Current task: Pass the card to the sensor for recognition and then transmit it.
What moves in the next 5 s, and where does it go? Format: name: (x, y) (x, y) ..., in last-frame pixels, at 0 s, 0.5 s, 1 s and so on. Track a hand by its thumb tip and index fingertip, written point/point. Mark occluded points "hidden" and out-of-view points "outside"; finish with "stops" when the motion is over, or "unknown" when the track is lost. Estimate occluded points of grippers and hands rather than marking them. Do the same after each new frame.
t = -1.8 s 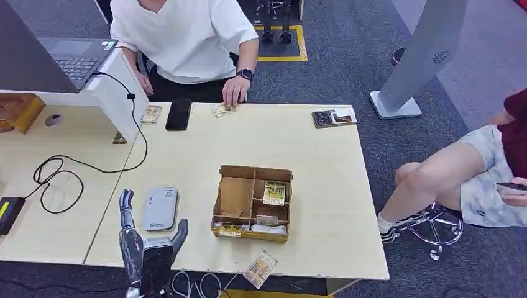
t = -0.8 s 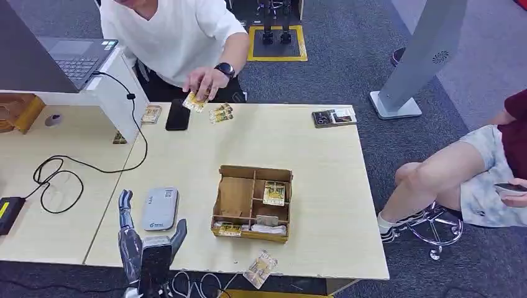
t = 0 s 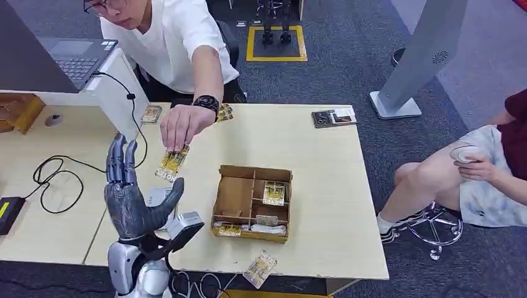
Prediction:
yellow picture card: (172, 161) (163, 155) (156, 151) (141, 154) (134, 158) (156, 165) (178, 172) (185, 178) (181, 184) (167, 183) (157, 182)
white handheld controller: (466, 154) (457, 154) (454, 156) (461, 156) (466, 159) (456, 169) (445, 180) (436, 189) (428, 198) (427, 205) (425, 209)
left robot hand: (180, 179)/(133, 141) (166, 167)/(128, 121) (160, 161)/(146, 133) (153, 157)/(147, 142) (150, 156)/(149, 151) (164, 166)/(160, 161) (177, 176)/(170, 171) (180, 181)/(171, 177) (175, 184)/(166, 180) (161, 182)/(152, 180) (151, 182)/(142, 179)
human hand with wristwatch on the left: (167, 143)/(170, 151) (158, 137)/(161, 144) (155, 134)/(157, 142) (202, 133)/(200, 141) (240, 132)/(235, 139) (244, 131)/(242, 137) (247, 130)/(249, 136) stops
human hand on the right: (465, 156)/(455, 164) (455, 156)/(445, 164) (452, 159)/(444, 165) (460, 157)/(450, 164) (464, 157)/(453, 165) (455, 165)/(445, 176) (446, 174)/(436, 186) (436, 183)/(428, 196) (427, 193)/(421, 205) (425, 199)/(418, 212) (423, 203)/(418, 216)

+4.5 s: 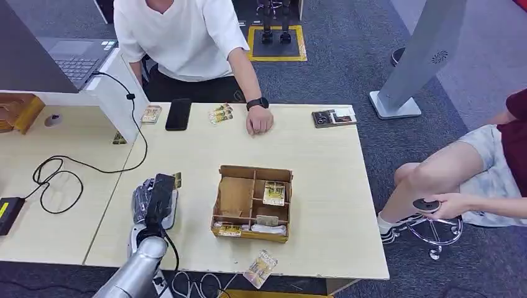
yellow picture card: (167, 183) (157, 182) (147, 181) (138, 172) (129, 158) (149, 141) (173, 143) (184, 155) (190, 148) (161, 121) (151, 114)
white handheld controller: (427, 205) (425, 209) (424, 214) (431, 198) (445, 167) (443, 153) (436, 155) (433, 154) (439, 155) (465, 160) (498, 168)
left robot hand: (161, 182)/(152, 180) (151, 182)/(142, 179) (142, 181)/(133, 178) (134, 174)/(126, 170) (127, 163)/(121, 157) (146, 147)/(141, 140) (171, 147)/(165, 141) (183, 159)/(178, 151) (193, 170)/(176, 141) (204, 174)/(174, 133) (200, 184)/(160, 144)
human hand with wristwatch on the left: (249, 130)/(252, 135) (249, 130)/(252, 135) (249, 130)/(252, 135) (223, 140)/(224, 148) (181, 157)/(177, 171) (175, 175)/(175, 190) (186, 136)/(197, 161) (196, 141)/(198, 154) (200, 140)/(198, 148) (162, 118)/(163, 124) (153, 109)/(155, 114)
human hand on the right: (425, 199)/(418, 212) (423, 203)/(418, 216) (421, 207)/(418, 221) (430, 192)/(425, 204) (445, 164)/(437, 173) (444, 149)/(434, 157) (439, 149)/(428, 158) (436, 148)/(424, 158) (441, 149)/(428, 159) (468, 155)/(453, 164) (504, 161)/(484, 172)

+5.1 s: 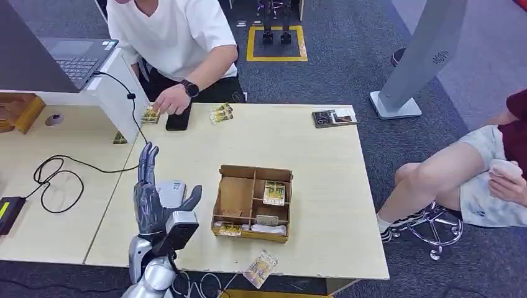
white handheld controller: (505, 170) (511, 175) (506, 168) (502, 161) (497, 157) (493, 156) (487, 155) (475, 155) stops
left robot hand: (198, 186)/(156, 147) (197, 213)/(156, 173) (204, 234)/(181, 192) (211, 254)/(206, 211) (218, 264)/(224, 221) (225, 257)/(231, 215) (231, 251)/(238, 210) (235, 253)/(243, 212) (239, 251)/(247, 215) (242, 243)/(246, 221) (242, 244)/(244, 221)
human hand with wristwatch on the left: (154, 108)/(156, 114) (240, 127)/(245, 134) stops
human hand on the right: (511, 162)/(490, 174) (516, 172)/(496, 181) (504, 165)/(494, 174) (492, 158)/(493, 167) (483, 154)/(491, 162) (479, 153)/(486, 162) (473, 154)/(480, 162) (462, 156)/(470, 163) (456, 158)/(464, 164) (457, 160)/(464, 166) (461, 160)/(467, 166)

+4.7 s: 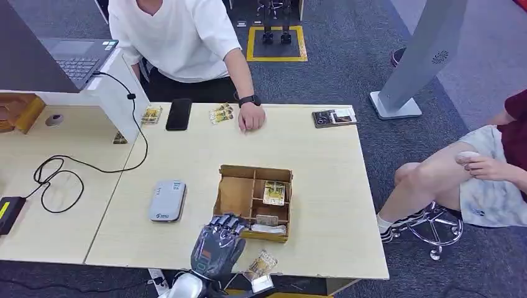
white handheld controller: (468, 157) (474, 157) (480, 156) (482, 147) (476, 134) (464, 130) (455, 135) (449, 142) stops
left robot hand: (244, 240)/(245, 224) (241, 246)/(243, 219) (239, 252)/(240, 213) (247, 253)/(249, 212) (261, 252)/(265, 211) (276, 249)/(283, 205) (276, 246)/(287, 203) (273, 245)/(284, 203) (264, 247)/(276, 204) (263, 244)/(273, 200) (261, 240)/(269, 197)
human hand on the right: (457, 161)/(464, 166) (463, 159)/(469, 166) (469, 158)/(475, 166) (470, 146)/(475, 155) (464, 133)/(468, 141) (450, 130)/(455, 136) (442, 136)/(450, 142) (436, 144)/(443, 147) (430, 147)/(439, 150) (432, 146)/(440, 149) (435, 145)/(441, 149)

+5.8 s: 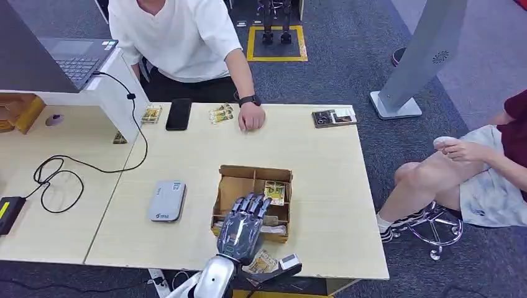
tan picture card: (267, 221) (266, 223) (265, 225) (268, 218) (269, 207) (261, 177) (252, 151) (243, 138) (215, 128) (175, 120) (151, 115)
white handheld controller: (446, 143) (447, 142) (448, 141) (453, 132) (454, 123) (433, 115) (415, 107) (409, 105) (423, 105) (451, 107) (469, 109)
left robot hand: (262, 238)/(271, 198) (262, 232)/(268, 206) (262, 226)/(266, 214) (262, 218)/(263, 208) (260, 206)/(260, 197) (252, 176)/(254, 168) (244, 151)/(247, 142) (236, 138)/(237, 129) (237, 139)/(235, 120) (245, 148)/(237, 113) (249, 154)/(239, 109)
human hand with wristwatch on the left: (240, 126)/(245, 132) (240, 126)/(245, 132) (240, 126)/(245, 132) (240, 126)/(245, 132) (241, 126)/(245, 133) (241, 125)/(248, 138) (242, 126)/(249, 143) (244, 130)/(243, 143) (218, 127)/(213, 137) (171, 118)/(168, 127) (143, 113)/(141, 121)
human hand on the right: (436, 147)/(442, 150) (437, 146)/(443, 149) (438, 145)/(444, 148) (443, 133)/(447, 140) (443, 123)/(446, 132) (423, 116)/(425, 123) (406, 110)/(408, 116) (399, 107)/(403, 113) (420, 105)/(415, 112) (458, 104)/(439, 111) (481, 104)/(454, 110)

